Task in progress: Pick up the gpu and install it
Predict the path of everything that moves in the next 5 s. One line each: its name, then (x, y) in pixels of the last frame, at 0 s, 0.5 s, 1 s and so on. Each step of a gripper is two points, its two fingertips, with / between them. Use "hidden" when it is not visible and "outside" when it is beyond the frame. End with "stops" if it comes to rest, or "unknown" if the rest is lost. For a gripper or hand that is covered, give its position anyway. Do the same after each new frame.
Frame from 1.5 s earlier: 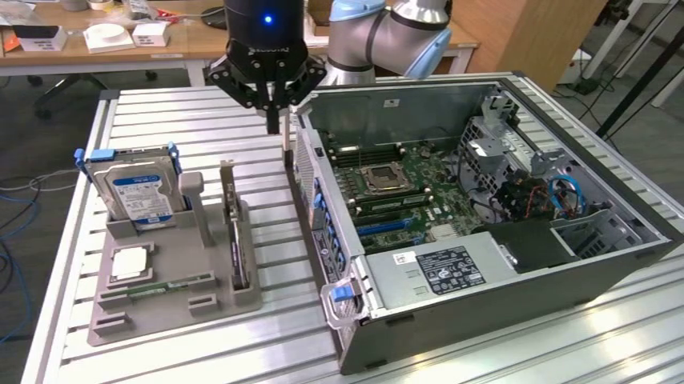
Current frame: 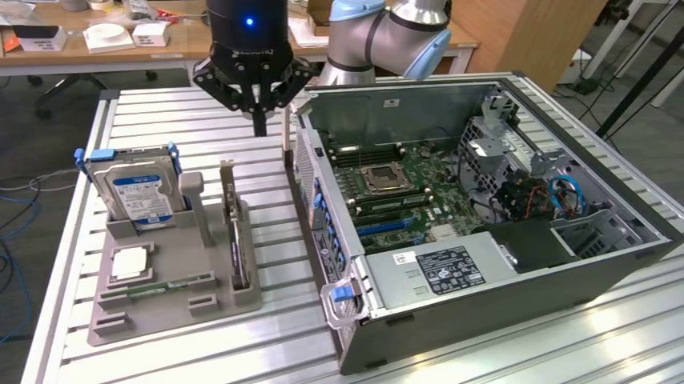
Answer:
black two-finger robot gripper: (258, 134)/(264, 134) (256, 135)/(262, 135) (254, 135)/(260, 135) (251, 135)/(258, 135) (249, 135)/(256, 135) (248, 136)/(255, 136) stops

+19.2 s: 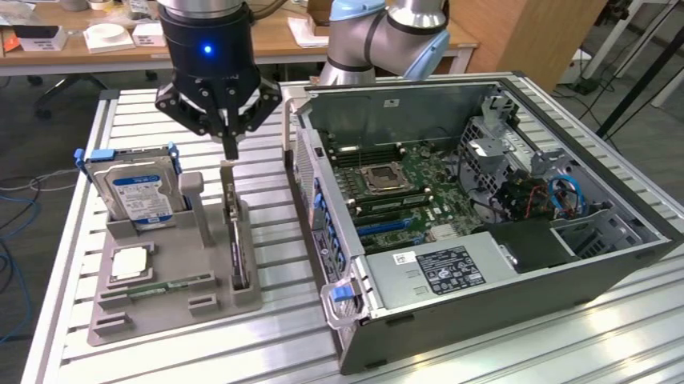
black two-finger robot gripper: (229, 158)/(235, 158) (229, 159)/(235, 159) (229, 160)/(235, 160) (229, 161)/(235, 161) (229, 162)/(235, 162) (229, 163)/(235, 163) (228, 165)/(235, 165) (225, 167)/(232, 166) stops

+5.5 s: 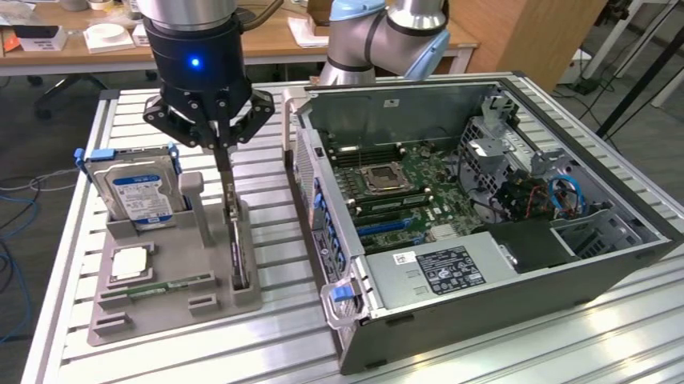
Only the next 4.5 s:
black two-finger robot gripper: (221, 170)/(228, 169) (217, 170)/(231, 168) (214, 170)/(235, 168) (210, 170)/(238, 168) stops

